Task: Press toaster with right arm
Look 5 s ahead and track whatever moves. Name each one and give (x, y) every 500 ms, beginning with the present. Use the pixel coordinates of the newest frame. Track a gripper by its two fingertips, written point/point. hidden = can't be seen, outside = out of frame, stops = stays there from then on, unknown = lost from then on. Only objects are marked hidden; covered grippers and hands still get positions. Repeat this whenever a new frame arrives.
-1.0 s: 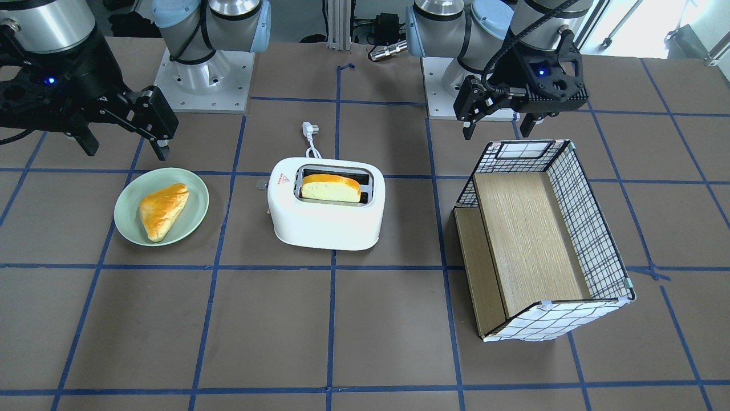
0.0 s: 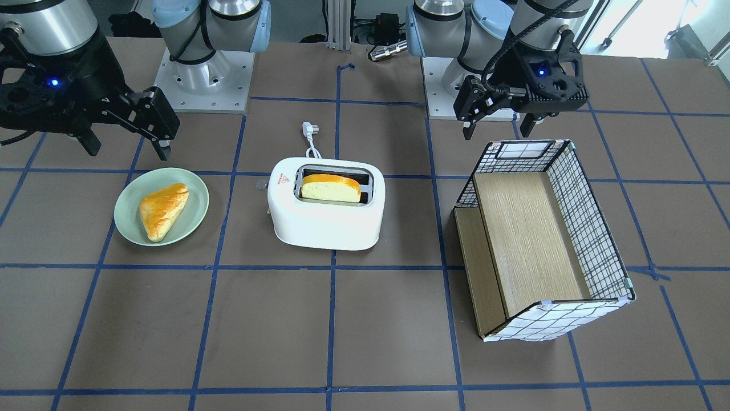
robot's right gripper: (167, 157)/(104, 152) (171, 158)/(108, 154) (211, 150)/(180, 151) (231, 156)/(231, 156) (252, 167)/(252, 167) (261, 174)/(260, 175) (266, 179)/(265, 179) (265, 183)/(265, 183) (265, 187)/(265, 187) (264, 192)/(264, 192) (263, 196)/(263, 196)

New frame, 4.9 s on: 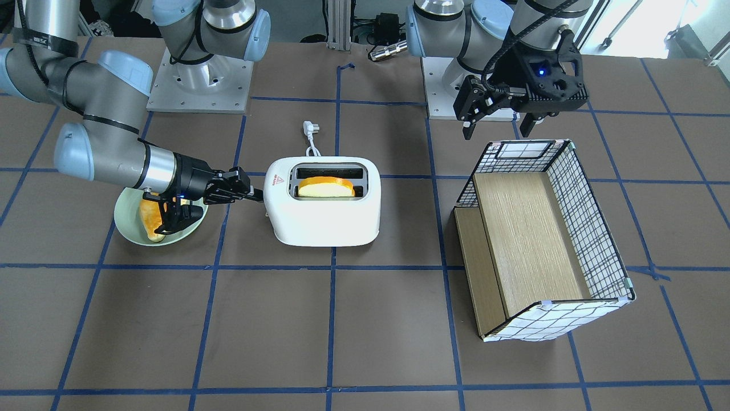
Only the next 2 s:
robot's right gripper: (263, 195)/(263, 195) (263, 196)/(263, 196) (261, 196)/(261, 196) (251, 199)/(250, 200) (205, 181)/(205, 181)

